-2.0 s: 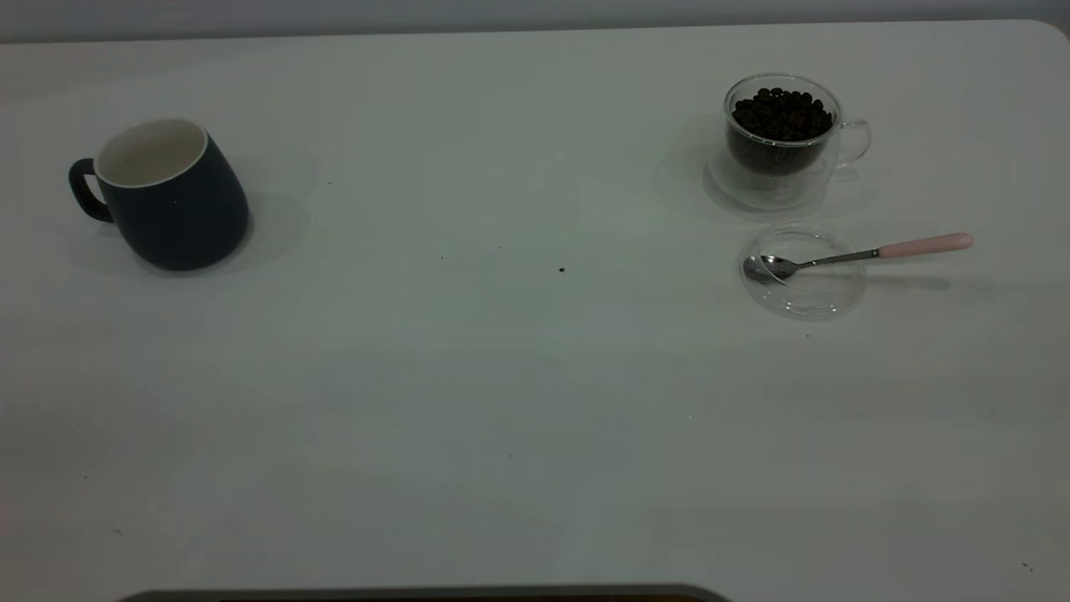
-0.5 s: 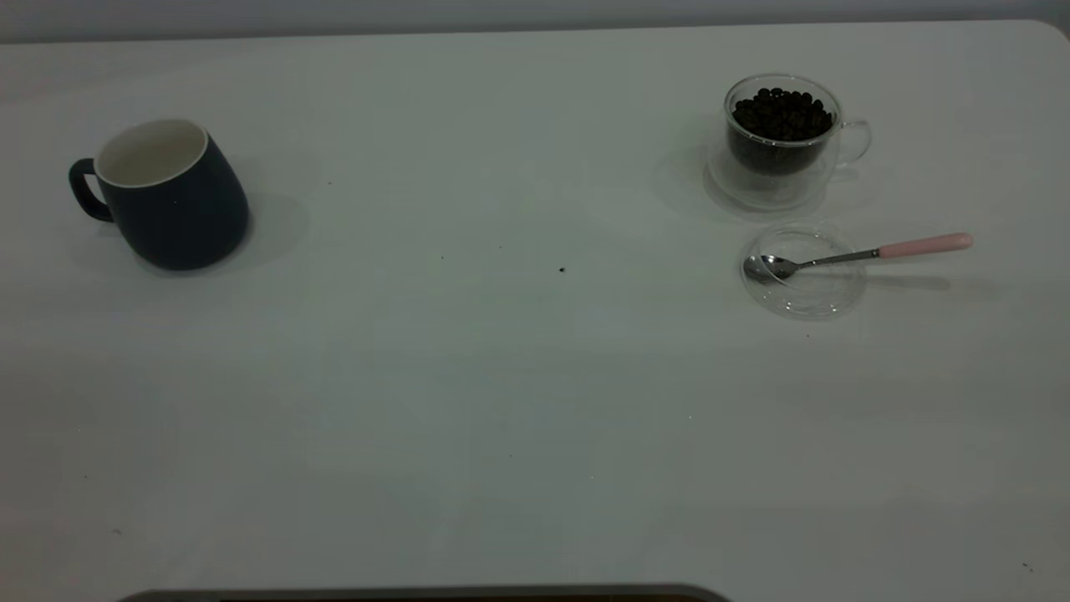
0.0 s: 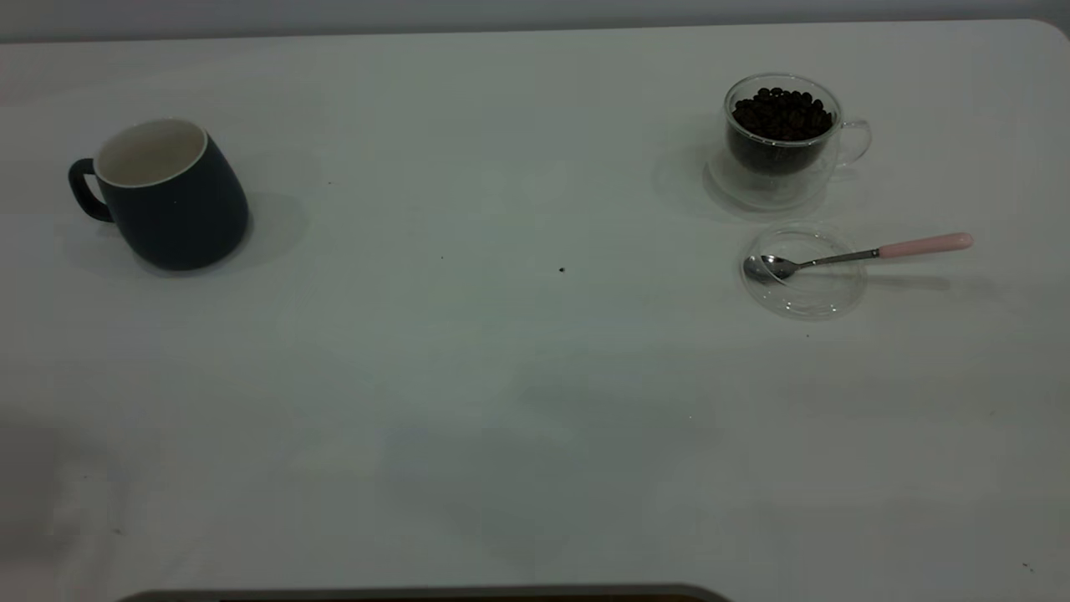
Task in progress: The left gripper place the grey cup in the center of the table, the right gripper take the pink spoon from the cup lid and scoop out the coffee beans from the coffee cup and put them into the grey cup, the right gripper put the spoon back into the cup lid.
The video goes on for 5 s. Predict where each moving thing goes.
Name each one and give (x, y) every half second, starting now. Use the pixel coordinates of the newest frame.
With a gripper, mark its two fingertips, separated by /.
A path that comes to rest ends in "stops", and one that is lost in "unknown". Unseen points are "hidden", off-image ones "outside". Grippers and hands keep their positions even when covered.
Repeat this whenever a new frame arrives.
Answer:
dark grey mug: (167, 194) (167, 194) (167, 194) (178, 193) (232, 187) (382, 184) (461, 184) stops
robot's left gripper: outside outside outside (63, 101)/(55, 159) (168, 134)/(151, 191) (332, 137)/(326, 198) (386, 94)/(392, 160) outside outside outside outside

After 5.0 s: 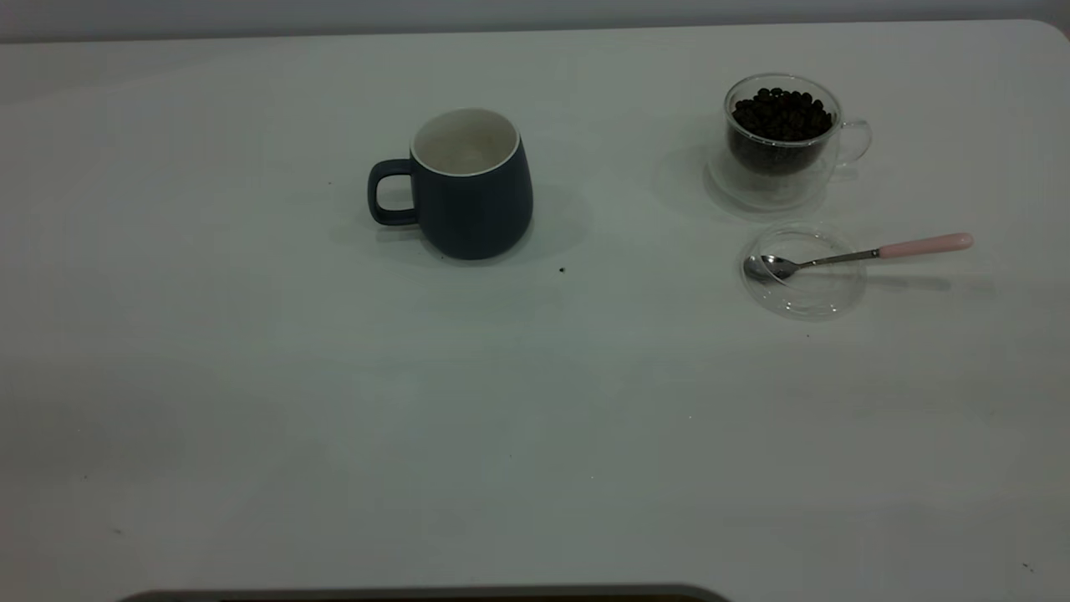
robot's right gripper: outside outside outside outside outside outside outside outside outside outside (1066, 80)/outside

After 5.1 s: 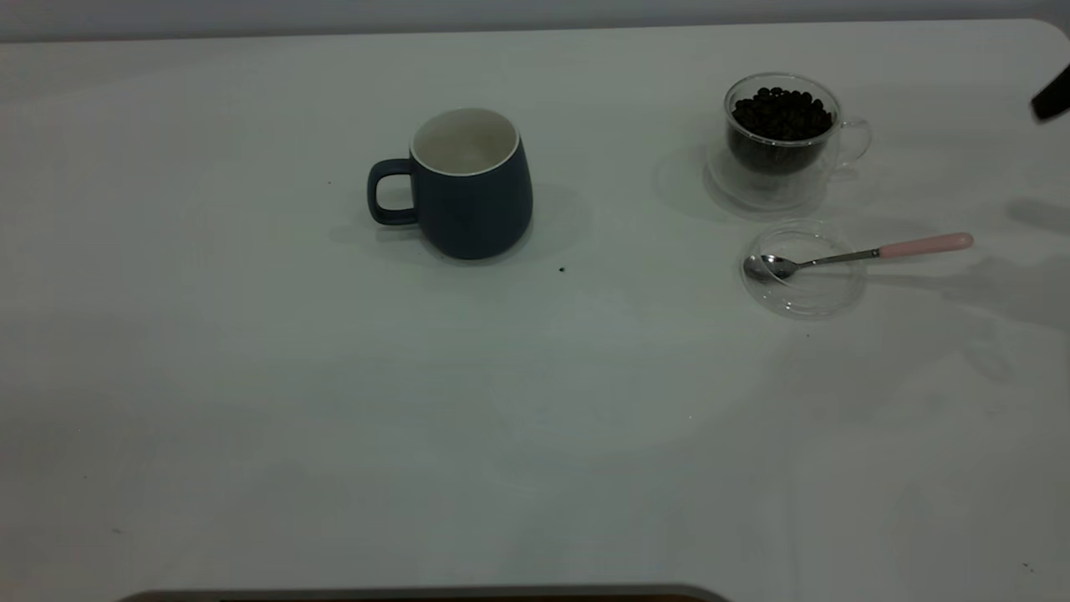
pink-handled spoon: (856, 256) (856, 256) (856, 256) (856, 256) (853, 253) (847, 248) (864, 209) (885, 165) (894, 100) (873, 56) (850, 93)
robot's right gripper: (1052, 106)/outside (982, 218)/(1029, 266) (955, 232)/(995, 270) (915, 220)/(949, 258) (901, 212)/(930, 253) (900, 207)/(924, 245) (906, 217)/(912, 228) (933, 176)/(938, 185) (975, 33)/(981, 42) (942, 11)/(950, 17) (908, 66)/(915, 72)

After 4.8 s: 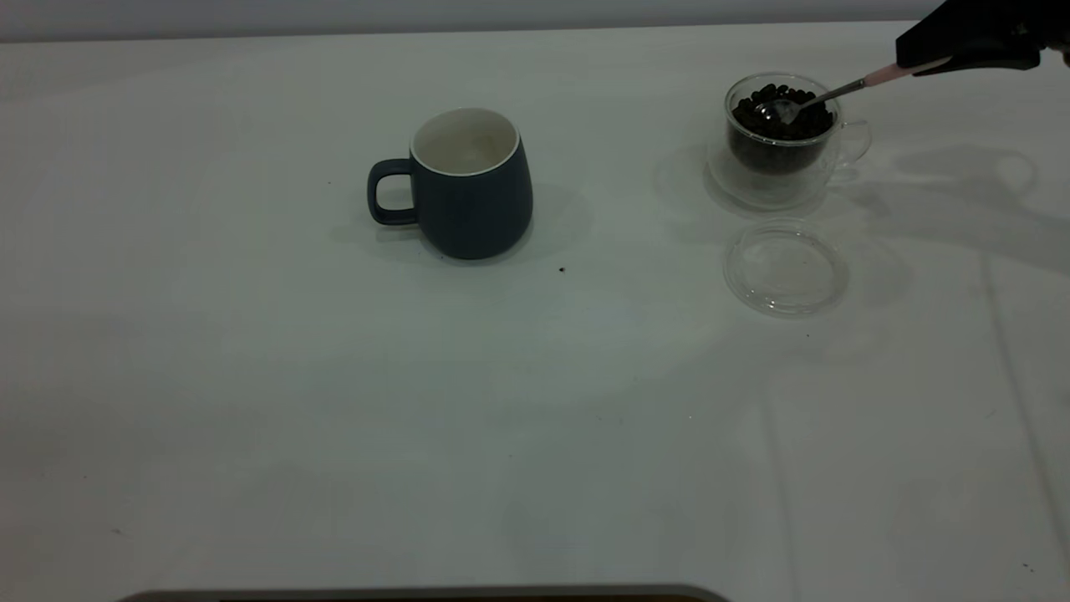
pink-handled spoon: (849, 89) (851, 100) (855, 97) (858, 77) (845, 58) (748, 54) (615, 65) (556, 73) (559, 74) (639, 102) (792, 155)
spoonful of coffee beans: (769, 119) (768, 121) (766, 111) (767, 84) (752, 64) (657, 61) (528, 73) (473, 83) hidden hidden hidden
robot's right gripper: (914, 55)/(921, 60) (904, 80)/(911, 88) (928, 83)/(932, 93) (935, 68)/(937, 80) (945, 53)/(946, 66) (816, 34)/(818, 48) (658, 38)/(661, 52) (624, 53)/(629, 64) (626, 59)/(631, 61) (670, 13)/(675, 23) (890, 131)/(893, 145)

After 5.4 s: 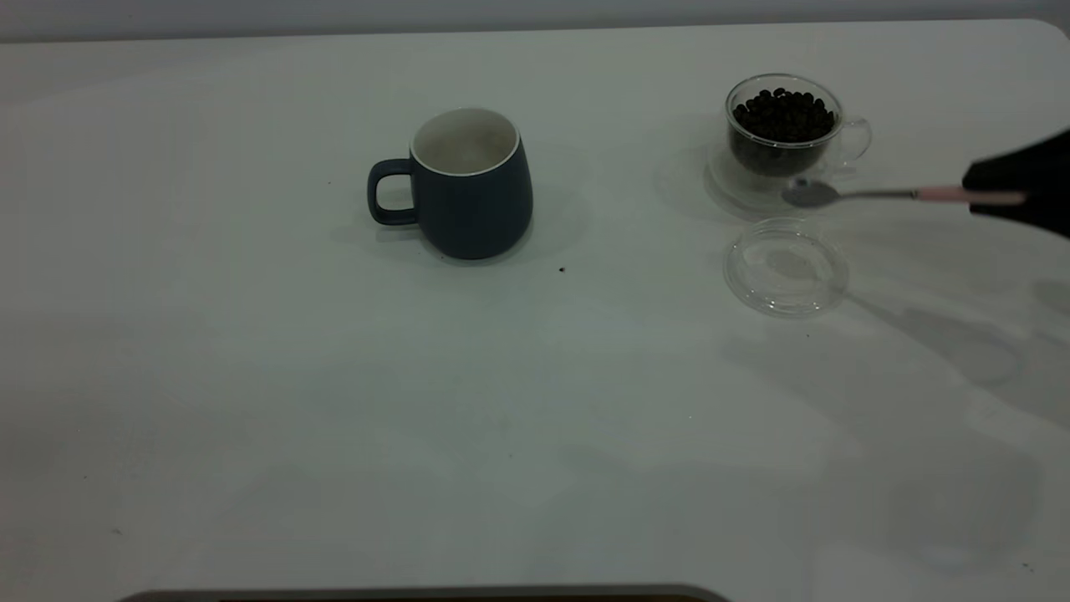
pink-handled spoon: (901, 194) (885, 241) (867, 255) (863, 255) (864, 248) (850, 263) (843, 269) stops
robot's right gripper: (974, 189)/(978, 203) (953, 249)/(956, 262) (930, 269)/(933, 282) (930, 263)/(933, 275) (932, 255)/(935, 267) (914, 275)/(916, 287) (907, 279)/(909, 292) (905, 252)/(911, 305) (943, 260)/(950, 317) outside outside

